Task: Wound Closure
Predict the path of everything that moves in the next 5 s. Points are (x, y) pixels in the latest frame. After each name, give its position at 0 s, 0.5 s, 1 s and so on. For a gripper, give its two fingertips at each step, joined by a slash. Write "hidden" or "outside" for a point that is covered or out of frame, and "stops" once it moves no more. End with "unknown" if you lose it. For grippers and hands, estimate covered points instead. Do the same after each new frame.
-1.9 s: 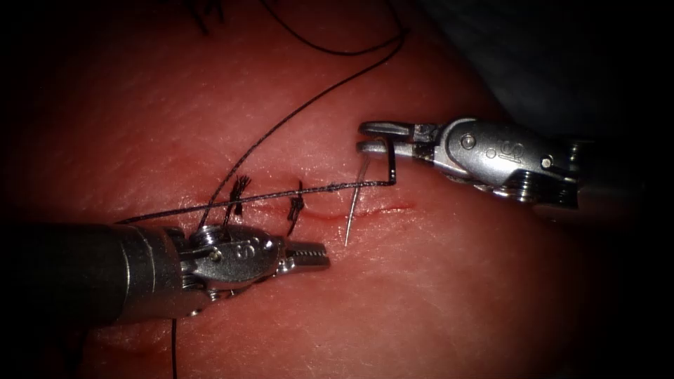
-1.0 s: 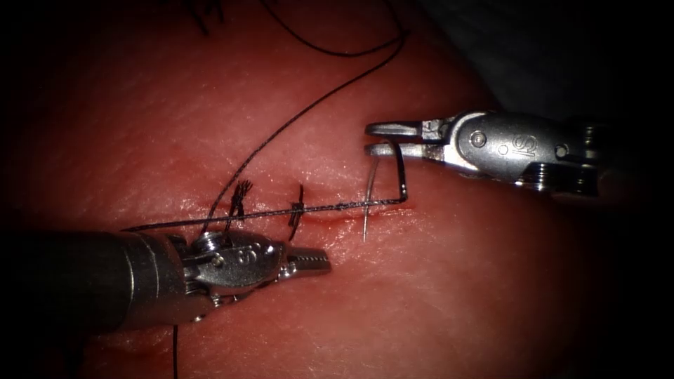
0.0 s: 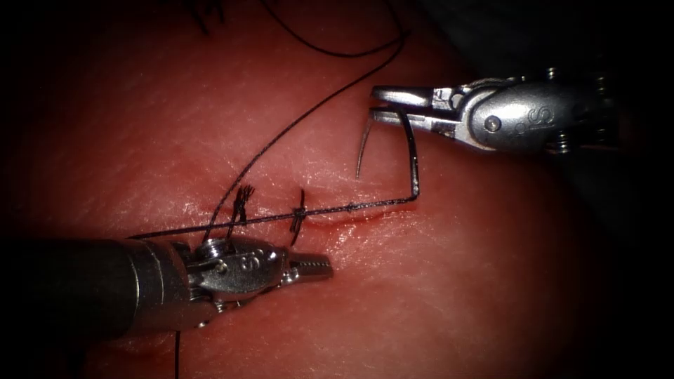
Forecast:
curved suture needle: (390, 143) (388, 143) (383, 153) (386, 169) (382, 188) (379, 208) (374, 215) (385, 204) (391, 195) (374, 176) (354, 170)
black suture thread: (268, 162) (265, 163) (263, 166) (264, 170) (265, 172) (265, 174) (265, 176) (270, 179) (272, 178) (263, 169) (253, 160)
left gripper: (329, 260)/(333, 273) (326, 262)/(331, 275) (325, 262)/(330, 275) (327, 260)/(331, 273) (335, 256)/(339, 268) (343, 251)/(347, 264) (344, 254)/(348, 267) (344, 265)/(349, 277) (344, 269)/(348, 280) stops
right gripper: (374, 93)/(371, 114) (373, 89)/(370, 109) (369, 100)/(365, 120) (372, 115)/(368, 135) (368, 138)/(363, 156) (364, 161)/(359, 178) (358, 169)/(354, 187) (369, 155)/(365, 174) (368, 147)/(365, 166) (349, 131)/(347, 149) (332, 127)/(330, 145)

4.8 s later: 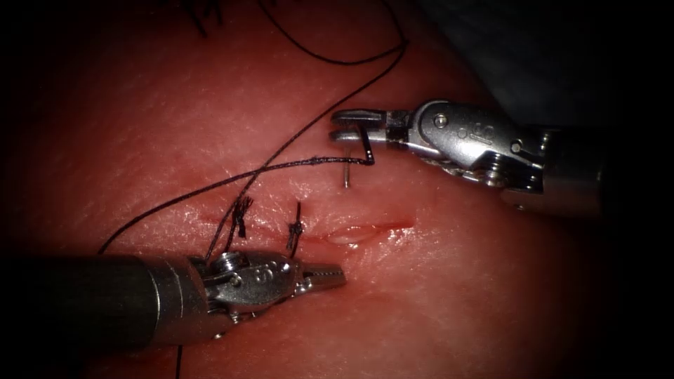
curved suture needle: (356, 160) (350, 184) (345, 208) (342, 219) (343, 211) (344, 203) (343, 198) (340, 208) (339, 226) (341, 231) (342, 224)
black suture thread: (254, 161) (251, 158) (248, 155) (248, 152) (252, 149) (257, 146) (258, 143) (258, 147) (261, 155) (266, 159) (269, 156)
right gripper: (333, 117)/(331, 136) (331, 142)/(328, 158) (330, 167)/(325, 180) (328, 172)/(324, 189) (327, 148)/(324, 181) (325, 123)/(325, 172) (324, 115)/(323, 156) (320, 143)/(317, 157) (319, 172)/(314, 184) (326, 179)/(321, 189) (339, 163)/(333, 187)

